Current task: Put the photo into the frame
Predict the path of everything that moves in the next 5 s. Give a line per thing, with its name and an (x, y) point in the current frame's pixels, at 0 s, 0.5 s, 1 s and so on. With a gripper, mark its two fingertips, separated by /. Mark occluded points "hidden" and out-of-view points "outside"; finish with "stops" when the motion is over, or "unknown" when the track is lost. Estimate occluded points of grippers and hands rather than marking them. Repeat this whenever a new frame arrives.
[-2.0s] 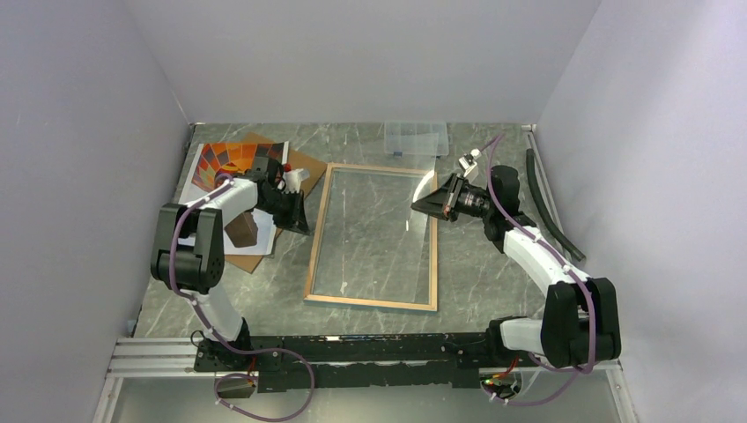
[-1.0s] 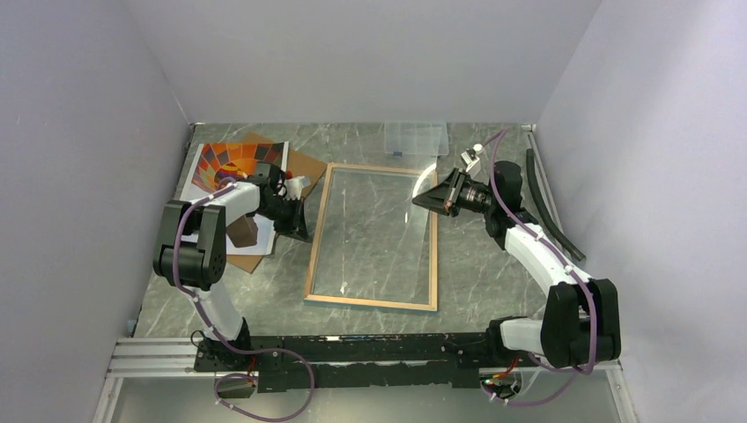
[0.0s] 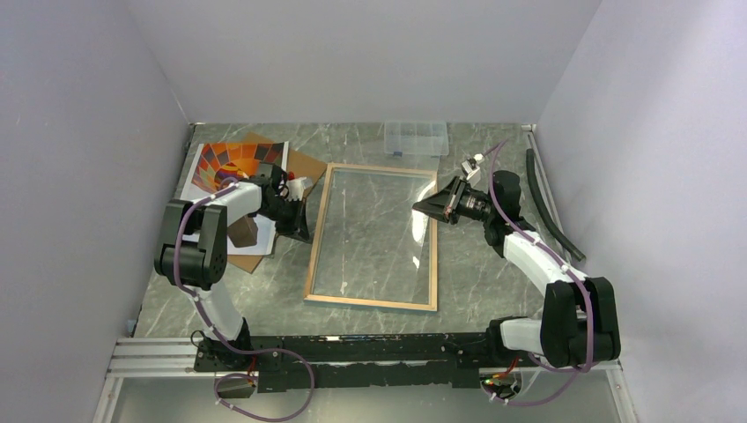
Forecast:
robot's right gripper: (414, 205)/(414, 205) (414, 205)/(414, 205) (416, 198)/(416, 199) (415, 205)/(415, 205) (414, 210)/(414, 210) (415, 216)/(415, 216) (412, 216)/(412, 216) (409, 212)/(409, 212) (408, 216)/(408, 216) (409, 220)/(409, 220) (411, 231)/(411, 232)

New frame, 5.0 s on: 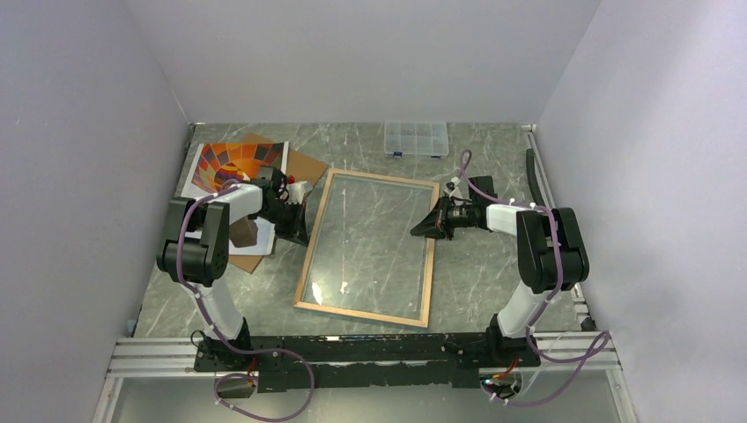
robot's right gripper: (411, 232)/(411, 232) (410, 233)/(410, 233) (402, 221)/(402, 221) (399, 215)/(399, 215) (400, 220)/(400, 220) (402, 230)/(402, 230) (404, 236)/(405, 237) (403, 240)/(405, 242) (399, 233)/(420, 245) (411, 233)/(437, 242) (419, 230)/(446, 239)

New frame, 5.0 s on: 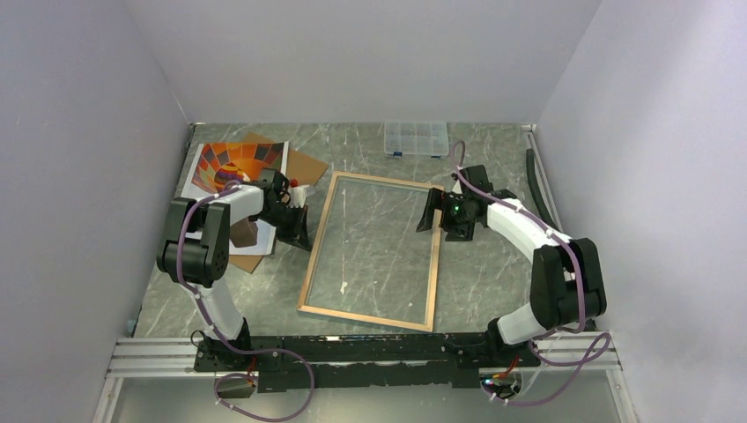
hot air balloon photo: (232, 197) (232, 197) (232, 197) (232, 197) (232, 197) (232, 198) (243, 194) (322, 164) (395, 198) (427, 223) (398, 240)
robot's left gripper: (310, 249)/(310, 249) (321, 250)/(321, 250) (241, 177)/(251, 178) (187, 219)/(194, 218) (189, 223)/(196, 221) (186, 226)/(193, 224) (187, 225)/(194, 224) (191, 222)/(198, 220) (219, 218)/(225, 217) (228, 221)/(234, 220) (232, 222)/(238, 221)
robot's right gripper: (419, 229)/(446, 238) (422, 227)/(448, 239) (359, 204)/(387, 209) (274, 243)/(297, 245) (268, 244)/(285, 248) (266, 247)/(272, 249) (277, 244)/(277, 244) (354, 180)/(355, 180) (420, 234)/(420, 234) (380, 261)/(380, 261) (349, 286)/(349, 286)

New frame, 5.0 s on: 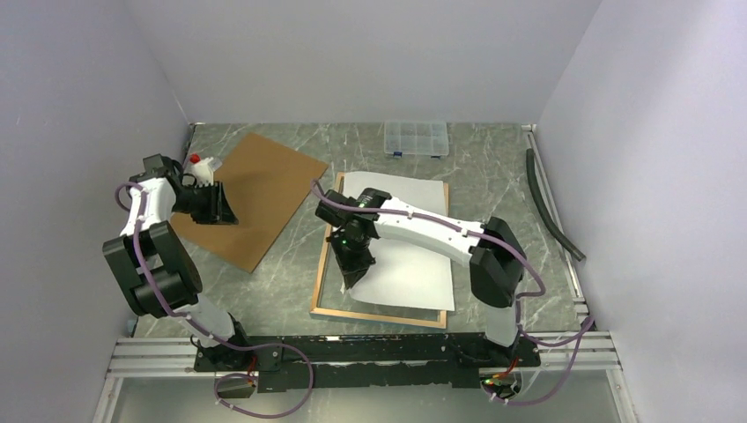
hot air balloon photo: (398, 241) (388, 247) (389, 248) (385, 249) (385, 249) (385, 249) (385, 249) (392, 248) (399, 248) stops
robot's left gripper: (232, 222)/(238, 221) (235, 221)/(241, 220) (237, 220)/(243, 220) (229, 216)/(240, 215) (180, 177)/(197, 175) (193, 198)/(204, 197) (201, 212)/(211, 213) (231, 218)/(239, 220) (216, 181)/(226, 183) (227, 173)/(238, 173) (209, 161)/(222, 159)
robot's right gripper: (348, 286)/(348, 286) (332, 282)/(332, 282) (337, 287)/(337, 287) (312, 277)/(346, 272) (278, 229)/(309, 226) (274, 226)/(301, 229) (276, 225)/(303, 228) (303, 220)/(330, 225) (304, 220)/(332, 224) (303, 226)/(331, 229) (303, 227)/(331, 230)

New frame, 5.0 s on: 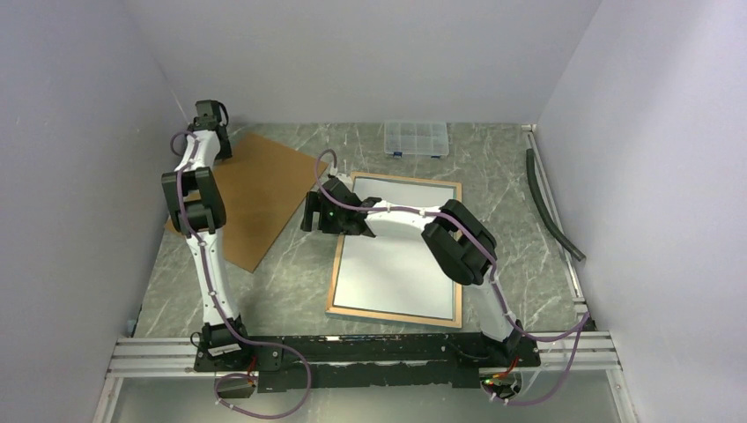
brown backing board: (249, 199) (251, 201) (264, 212) (273, 221) (280, 226) (297, 231) (315, 236) (320, 234) (317, 228) (314, 191) (325, 177)
robot's left gripper: (208, 161)/(221, 159) (201, 165)/(213, 162) (212, 189)/(224, 186) (215, 201)/(225, 199) (224, 205)/(228, 205) (252, 206)/(257, 207) (268, 217)/(272, 217) (269, 217)/(272, 218) (273, 223)/(277, 223) (256, 168)/(274, 193) (262, 215)/(268, 255)
robot's right gripper: (303, 227)/(331, 230) (304, 226)/(331, 230) (297, 224)/(323, 232) (290, 231)/(316, 241) (293, 224)/(318, 236) (321, 218)/(343, 233) (349, 233)/(368, 249) (347, 233)/(362, 246) (332, 227)/(334, 230) (336, 192)/(336, 193) (347, 178)/(347, 179)

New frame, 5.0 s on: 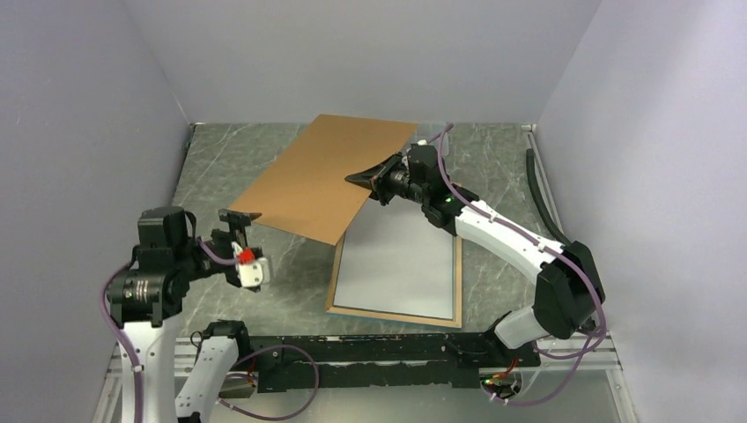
brown backing board: (326, 176) (316, 180) (308, 185) (311, 195) (320, 206) (320, 208) (320, 198) (333, 192) (361, 208) (389, 223) (409, 234)
robot's left gripper: (262, 214)/(268, 254) (269, 202)/(271, 213) (271, 203)/(271, 203) (272, 204)/(272, 204) (275, 215)/(275, 215) (275, 214)/(275, 214) (269, 182)/(276, 209) (245, 132)/(272, 171) (221, 118)/(257, 140) (246, 168)/(271, 184) (280, 203)/(295, 216)
robot's right gripper: (347, 178)/(347, 179) (339, 184)/(339, 184) (326, 188)/(339, 211) (388, 221)/(407, 190) (377, 239)/(383, 200) (370, 220)/(372, 208) (366, 216)/(366, 215) (375, 188)/(375, 188) (403, 158)/(404, 158) (444, 191)/(444, 191) (449, 216)/(449, 217)

